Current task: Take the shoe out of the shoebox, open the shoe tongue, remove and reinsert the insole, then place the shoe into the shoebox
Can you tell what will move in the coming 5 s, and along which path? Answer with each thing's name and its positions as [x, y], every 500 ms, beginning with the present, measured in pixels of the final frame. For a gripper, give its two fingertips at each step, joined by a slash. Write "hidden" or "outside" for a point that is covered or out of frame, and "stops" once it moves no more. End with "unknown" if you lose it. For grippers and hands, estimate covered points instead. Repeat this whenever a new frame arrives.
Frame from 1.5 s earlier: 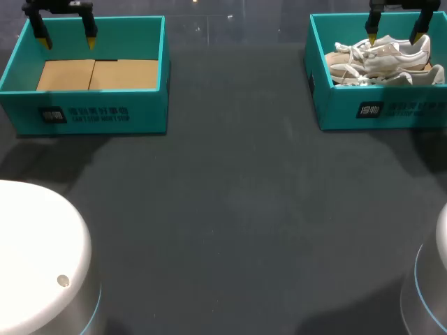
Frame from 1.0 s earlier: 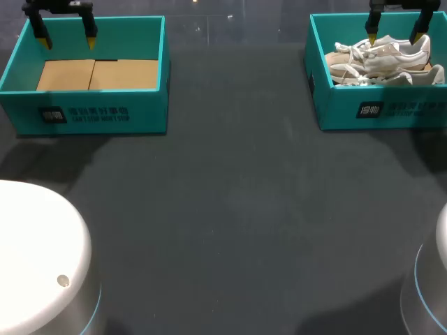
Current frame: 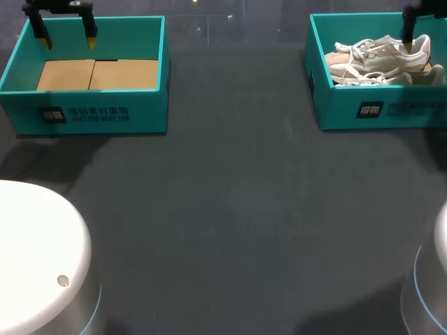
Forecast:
white sneaker: [387, 88] [387, 88] [387, 88] [387, 88] [387, 88] [387, 88] [388, 83] [390, 77] [393, 65] [396, 53] [400, 36]
robot's right gripper: [409, 53]/[446, 49] [421, 68]/outside [426, 78]/outside [426, 88]/outside [425, 95]/outside [433, 96]/[442, 95] [436, 88]/[445, 87] [441, 80]/outside outside outside outside

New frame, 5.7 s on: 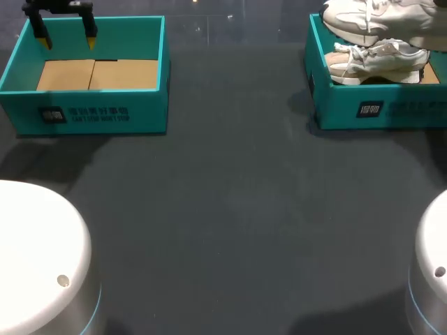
white sneaker: [393, 21] [370, 44] [347, 67] [337, 86] [336, 92] [328, 104] [311, 128] [298, 142] [275, 162] [251, 178] [238, 187]
robot's right gripper: outside [446, 32]/outside [418, 67]/[426, 67] [413, 93]/[421, 93] [414, 97]/[422, 97] [410, 106]/[418, 106] [394, 137]/[402, 138] [378, 153]/[385, 154] [356, 165]/[363, 165] [327, 182]/[333, 182] [312, 184]/[318, 184]

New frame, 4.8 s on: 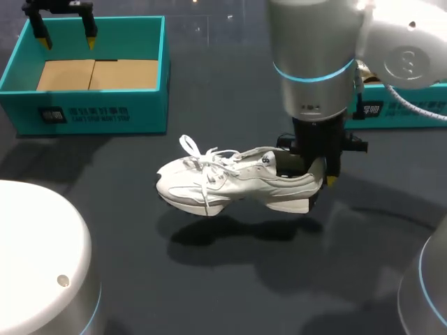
white sneaker: [242, 181] [232, 195] [224, 203] [223, 209] [230, 213] stops
robot's right gripper: [319, 182]/[326, 183] [305, 190]/[312, 190] [297, 199]/[303, 200] [294, 203]/[300, 203] [299, 206]/[304, 206] [297, 207]/[302, 206] [289, 209]/[306, 208] [275, 194]/[316, 196] [274, 181]/[319, 179] [276, 185]/[315, 172] [287, 182]/[314, 162]

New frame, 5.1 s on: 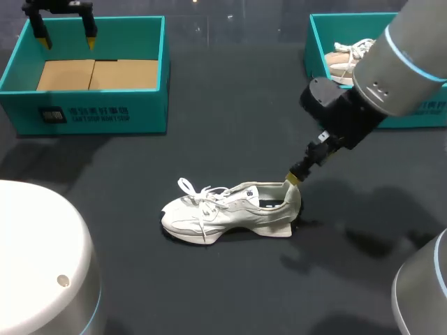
robot's right gripper: [290, 183]/[313, 162] [304, 183]/[308, 164] [322, 185]/[318, 160] [321, 191]/[316, 164] [329, 197]/[325, 168] [327, 202]/[324, 172] [328, 210]/[323, 179] [327, 208]/[323, 177] [322, 214]/[319, 182] [319, 217]/[314, 185] [309, 225]/[304, 191]

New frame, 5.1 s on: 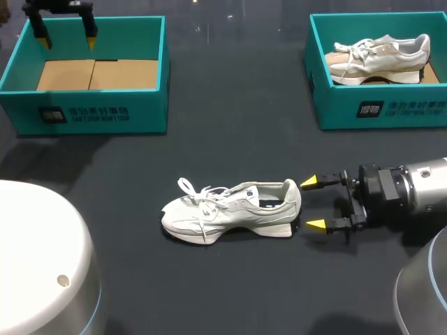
robot's left gripper: [53, 48]/[90, 47] [53, 48]/[90, 47] [53, 48]/[90, 47] [53, 48]/[90, 47] [53, 48]/[90, 47] [53, 48]/[90, 47] [53, 48]/[90, 47] [53, 48]/[90, 47] [53, 48]/[90, 47] [54, 50]/[91, 48] [78, 68]/[118, 63]
robot's right gripper: [307, 225]/[301, 192] [297, 226]/[290, 193] [288, 228]/[281, 195] [281, 230]/[273, 197] [275, 231]/[267, 199] [269, 230]/[262, 197] [268, 228]/[262, 195] [267, 227]/[262, 199] stops

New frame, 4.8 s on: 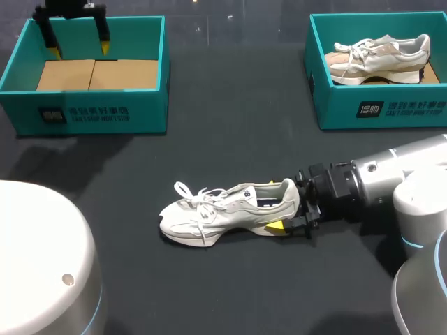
robot's left gripper: [65, 58]/[103, 53] [91, 76]/[132, 72] [95, 82]/[136, 75] [121, 121]/[165, 114] [145, 139]/[190, 134] [158, 148]/[203, 147] [184, 153]/[227, 156] [205, 165]/[248, 169] [214, 164]/[256, 170] [222, 177]/[261, 184] [224, 190]/[261, 199]

